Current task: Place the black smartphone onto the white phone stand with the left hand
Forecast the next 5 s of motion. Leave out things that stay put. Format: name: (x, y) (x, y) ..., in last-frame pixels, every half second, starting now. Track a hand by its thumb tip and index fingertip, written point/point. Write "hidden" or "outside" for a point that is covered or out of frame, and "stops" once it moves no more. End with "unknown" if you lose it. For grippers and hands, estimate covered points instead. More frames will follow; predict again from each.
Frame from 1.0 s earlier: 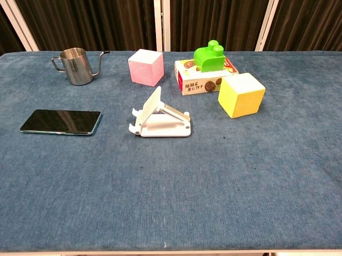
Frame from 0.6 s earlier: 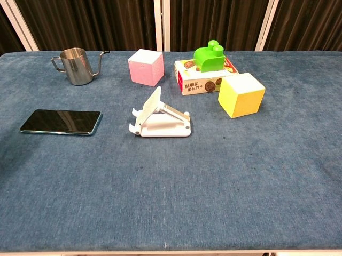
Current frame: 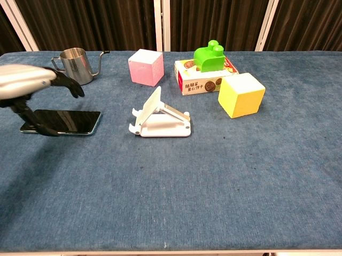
black smartphone: (61, 122) (61, 122) (59, 124) (67, 113) (82, 94) (139, 78) (155, 82) (156, 91) (157, 94) stops
left robot hand: (58, 135)/(83, 96) (68, 141)/(88, 108) (71, 141)/(84, 112) (78, 127)/(88, 99) (92, 103)/(98, 77) (150, 81)/(152, 54) (169, 84)/(167, 56) (171, 96)/(169, 68) (174, 99)/(169, 63) (157, 101)/(150, 45) (88, 97)/(93, 35)

